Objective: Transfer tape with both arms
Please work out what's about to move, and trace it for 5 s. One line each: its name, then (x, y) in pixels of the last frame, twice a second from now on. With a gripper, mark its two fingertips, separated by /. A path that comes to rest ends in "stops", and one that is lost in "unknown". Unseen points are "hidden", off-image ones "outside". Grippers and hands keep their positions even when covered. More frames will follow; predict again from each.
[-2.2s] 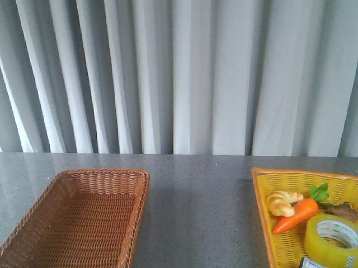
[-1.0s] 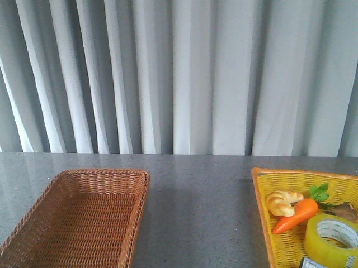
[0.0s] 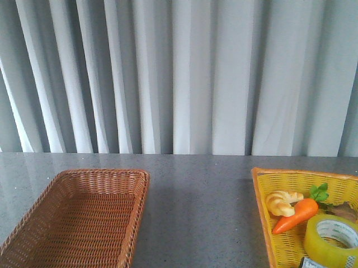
yellow tape roll: (333, 242) (333, 242) (333, 242) (333, 242) (333, 242) (333, 242) (333, 242) (330, 229) (300, 176) (238, 193) (209, 241)
robot's left gripper: outside outside outside outside/(12, 158) outside/(35, 148) (11, 164)/(43, 159) (16, 169)/(47, 165) stops
robot's right gripper: outside outside outside outside (356, 225)/outside outside (356, 243)/outside (350, 244)/outside (316, 171)/(326, 170) (228, 192)/(235, 189) (215, 236)/(225, 231)

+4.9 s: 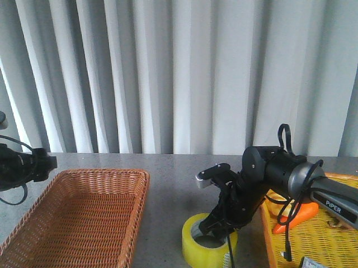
yellow tape roll: (209, 241) (209, 241) (209, 241) (209, 241) (209, 241) (209, 241) (212, 236) (200, 211) (151, 191) (85, 197) (74, 214)
robot's left gripper: (18, 170)/(49, 165) (28, 173)/(59, 172) (66, 151)/(95, 153) (151, 149)/(177, 155) (180, 197)/(205, 202) (186, 219)/(210, 229) (192, 227)/(202, 231) (189, 193)/(196, 196) (122, 148)/(130, 150) (52, 181)/(61, 180) (53, 202)/(65, 201)
robot's right gripper: (216, 234)/(224, 230) (209, 184)/(222, 179) (306, 121)/(307, 120) (338, 131)/(338, 131) stops

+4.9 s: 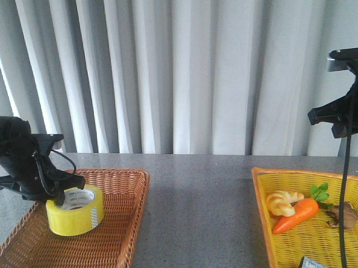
yellow tape roll: (75, 210) (71, 227) stops
robot's left gripper: (54, 201)/(63, 201) (53, 203)/(71, 203) (60, 208)/(80, 208) (62, 165)/(82, 165) outside outside outside outside outside outside outside

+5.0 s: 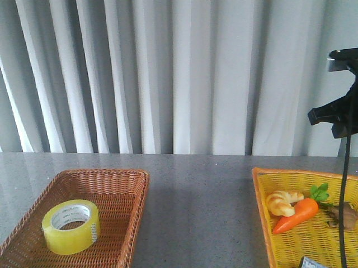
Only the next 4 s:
robot's right gripper: (338, 132)/(338, 132) (353, 151)/(354, 151) outside outside outside outside stops

